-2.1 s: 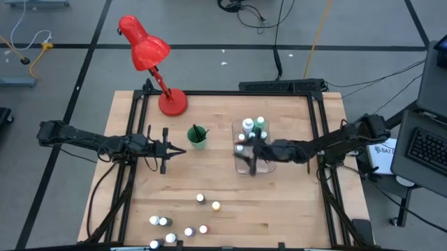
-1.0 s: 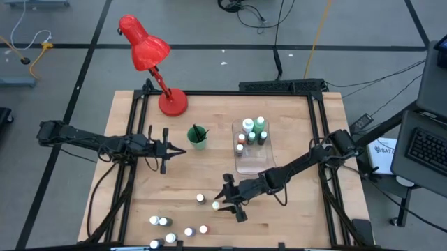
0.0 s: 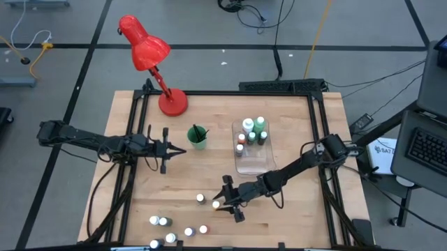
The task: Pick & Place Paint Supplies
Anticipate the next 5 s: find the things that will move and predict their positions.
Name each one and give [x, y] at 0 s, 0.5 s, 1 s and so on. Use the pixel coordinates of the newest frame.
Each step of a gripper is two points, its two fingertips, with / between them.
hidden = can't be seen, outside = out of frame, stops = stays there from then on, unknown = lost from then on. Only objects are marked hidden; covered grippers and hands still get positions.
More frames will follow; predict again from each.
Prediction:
yellow paint bottle: [217, 206] [217, 206] [233, 187] [247, 160] [249, 149] [249, 146] stops
robot's right gripper: [216, 209]/[214, 199] [216, 210]/[214, 204] [230, 188]/[229, 181] [248, 154]/[249, 149] [247, 146]/[249, 142] [246, 144]/[249, 139] [243, 145]/[246, 135] [217, 187]/[216, 174] [199, 204]/[194, 192] [200, 204]/[196, 192] [201, 202]/[198, 194]

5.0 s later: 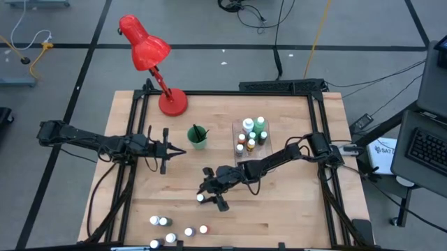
dark gray paint bottle: [201, 199] [207, 204] [252, 167] [257, 155] [258, 148] [259, 145] stops
robot's left gripper: [186, 152]/[186, 153] [186, 152]/[186, 153] [186, 152]/[186, 153] [186, 152]/[186, 152] [187, 151]/[186, 152] [187, 151]/[186, 152] [187, 151]/[186, 152] [187, 151]/[186, 152] [186, 147]/[186, 148] [185, 136]/[185, 137] [185, 136]/[185, 137]
robot's right gripper: [201, 202]/[198, 194] [205, 206]/[203, 201] [248, 168]/[250, 162] [261, 150]/[263, 145] [257, 147]/[259, 142] [258, 142]/[261, 138] [258, 142]/[261, 137] [253, 150]/[255, 142] [254, 154]/[254, 154] [257, 157]/[257, 156] [261, 151]/[261, 151]

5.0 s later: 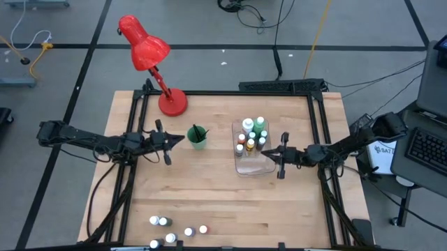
robot's left gripper: [185, 136]/[185, 137] [185, 136]/[185, 137] [185, 136]/[185, 137] [185, 137]/[185, 137] [188, 151]/[188, 151] [198, 193]/[198, 194] [201, 213]/[195, 224] [210, 221]/[203, 235] [208, 224]/[200, 237] [210, 225]/[203, 235] [210, 223]/[208, 227]

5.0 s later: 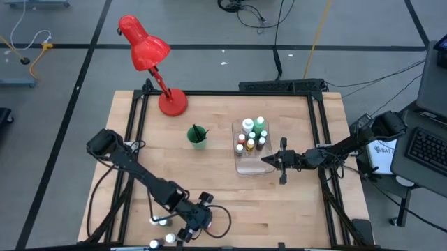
red paint bottle: [207, 224] [223, 202] [246, 159] [248, 154] [250, 149] stops
robot's left gripper: [210, 223]/[208, 227] [224, 196]/[223, 202] [246, 153]/[246, 159] [250, 143]/[251, 148] [250, 143]/[251, 147] [249, 141]/[251, 151] [231, 144]/[231, 155] [191, 141]/[191, 141] [188, 152]/[188, 152] [188, 148]/[188, 149] [188, 145]/[188, 147]

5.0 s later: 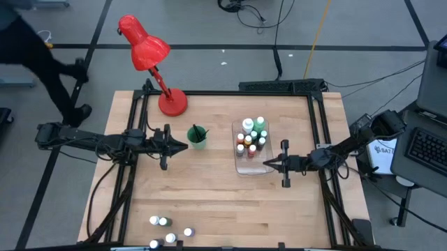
robot's left gripper: [188, 145]/[188, 147] [188, 145]/[188, 147] [188, 145]/[188, 147] [188, 145]/[188, 146] [188, 143]/[188, 145] [183, 164]/[182, 166] [193, 185]/[193, 187] [194, 211]/[193, 215] [195, 223]/[189, 235] [195, 228]/[190, 239] [192, 228]/[186, 239]

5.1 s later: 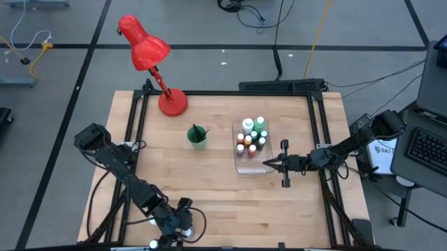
purple paint bottle: [189, 233] [191, 233] [206, 218] [235, 180] [258, 155] [260, 149] stops
robot's left gripper: [192, 227]/[187, 238] [192, 228]/[189, 234] [208, 215]/[206, 220] [235, 169]/[235, 174] [261, 149]/[261, 154] [262, 143]/[262, 147] [261, 143]/[262, 148] [261, 138]/[261, 150] [202, 136]/[204, 144] [169, 187]/[169, 189] [165, 211]/[164, 212]
robot's right gripper: [263, 162]/[263, 162] [263, 162]/[263, 162] [263, 162]/[263, 162] [264, 163]/[264, 163] [274, 183]/[274, 183] [273, 182]/[273, 182] [269, 172]/[269, 172] stops

